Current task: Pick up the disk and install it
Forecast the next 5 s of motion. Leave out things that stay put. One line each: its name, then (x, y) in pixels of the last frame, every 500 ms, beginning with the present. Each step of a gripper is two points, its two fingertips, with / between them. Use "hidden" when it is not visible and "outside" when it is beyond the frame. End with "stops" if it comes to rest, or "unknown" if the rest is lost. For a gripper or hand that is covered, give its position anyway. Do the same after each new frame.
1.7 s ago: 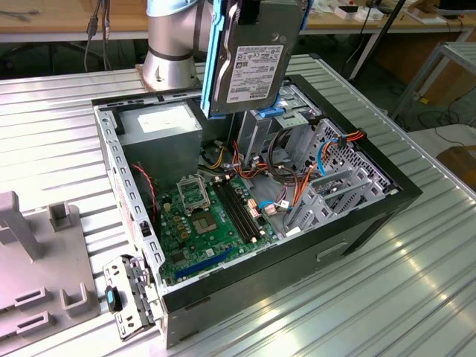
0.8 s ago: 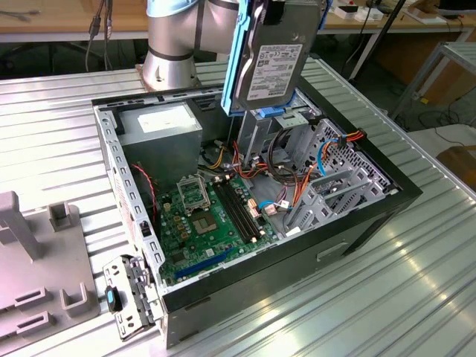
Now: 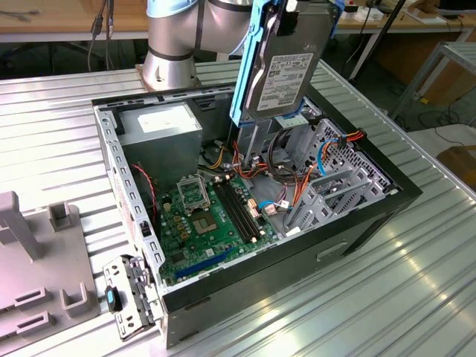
hard disk in blue caddy: (285, 59) (296, 69) (307, 78) (318, 86) (325, 90) (330, 93) (332, 94) (334, 94) stops
gripper: (280, 32)/(267, 20) (290, 40)/(276, 27) (304, 50)/(288, 37) (316, 60)/(300, 46) (327, 66)/(311, 52) (335, 67)/(318, 53) (337, 68)/(321, 53) (338, 69)/(322, 54) (339, 69)/(322, 55) stops

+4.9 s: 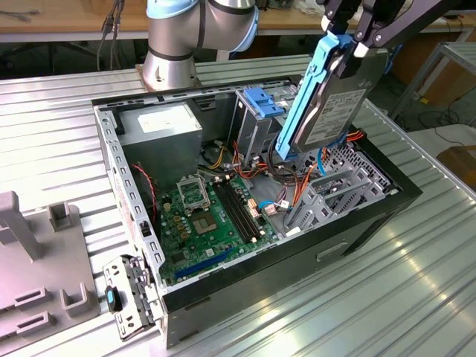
hard disk in blue caddy: (336, 97) (336, 98) (336, 99) (337, 100) (338, 102) (340, 102) (343, 102) (348, 106) (349, 114) (352, 116) (357, 116)
gripper: (341, 71)/(324, 57) (341, 72)/(325, 57) (342, 72)/(325, 58) (345, 75)/(328, 60) (347, 77)/(330, 62) (345, 78)/(329, 62) (349, 78)/(332, 63) (354, 82)/(338, 67) (355, 91)/(339, 75) (358, 94)/(342, 78) (366, 93)/(350, 78)

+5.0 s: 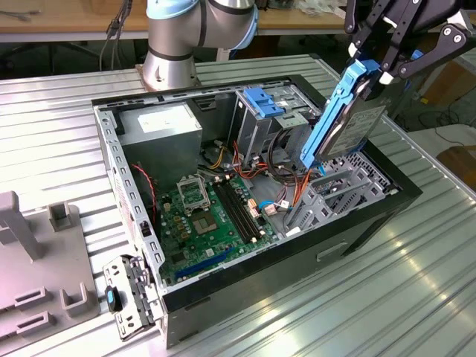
hard disk in blue caddy: (357, 116) (359, 116) (360, 116) (362, 118) (363, 122) (365, 126) (367, 134) (367, 140) (366, 145) (364, 149) (362, 152)
gripper: (366, 93)/(350, 78) (366, 93)/(350, 78) (367, 93)/(351, 78) (371, 94)/(356, 79) (373, 97)/(359, 82) (377, 104)/(363, 90) (377, 112)/(363, 98) (378, 119)/(364, 105) (377, 125)/(363, 110) (374, 129)/(361, 115) (372, 132)/(359, 118)

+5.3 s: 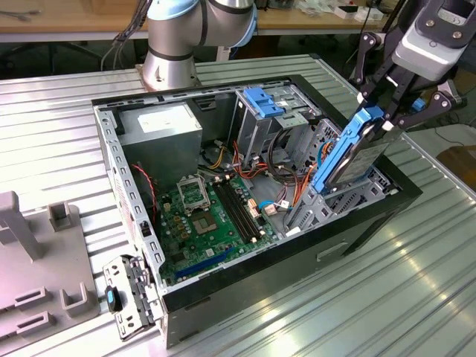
hard disk in blue caddy: (361, 153) (359, 156) (357, 157) (356, 158) (357, 158) (357, 158) (357, 160) (355, 162) (351, 167) (346, 171) (342, 175)
gripper: (371, 134)/(358, 119) (369, 137)/(356, 123) (368, 139)/(355, 125) (367, 140)/(354, 126) (366, 139)/(354, 124) (367, 138)/(354, 124) (367, 140)/(354, 125) (363, 143)/(351, 128) (361, 145)/(349, 131) (350, 156)/(339, 142) (348, 158)/(337, 144)

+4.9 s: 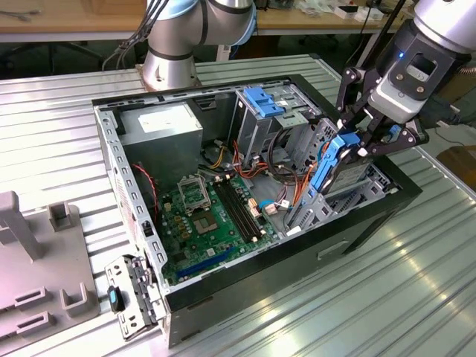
hard disk in blue caddy: (342, 175) (342, 174) (343, 174) (343, 173) (343, 173) (344, 174) (344, 175) (338, 185) (327, 201) stops
gripper: (348, 158)/(338, 144) (347, 158)/(337, 143) (350, 153)/(339, 138) (350, 152)/(339, 138) (350, 153)/(339, 138) (352, 154)/(338, 136) (354, 154)/(340, 136) (359, 152)/(345, 134) (362, 152)/(349, 134) (363, 152)/(349, 134) (361, 149)/(354, 140)

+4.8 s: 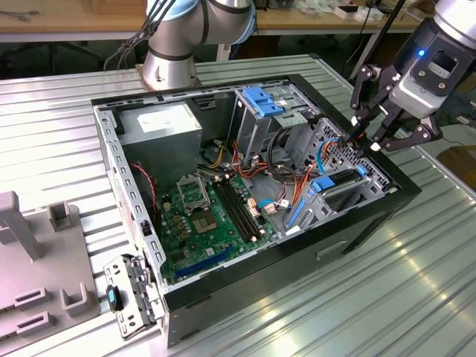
gripper: (363, 153)/(349, 135) (360, 144)/(360, 144) (361, 145)/(360, 144) (361, 145)/(361, 144) (361, 145)/(361, 144) (360, 145)/(360, 145) (360, 145)/(359, 145) (359, 146)/(359, 146) (359, 146)/(359, 146) (364, 145)/(364, 145) (365, 145)/(364, 145)

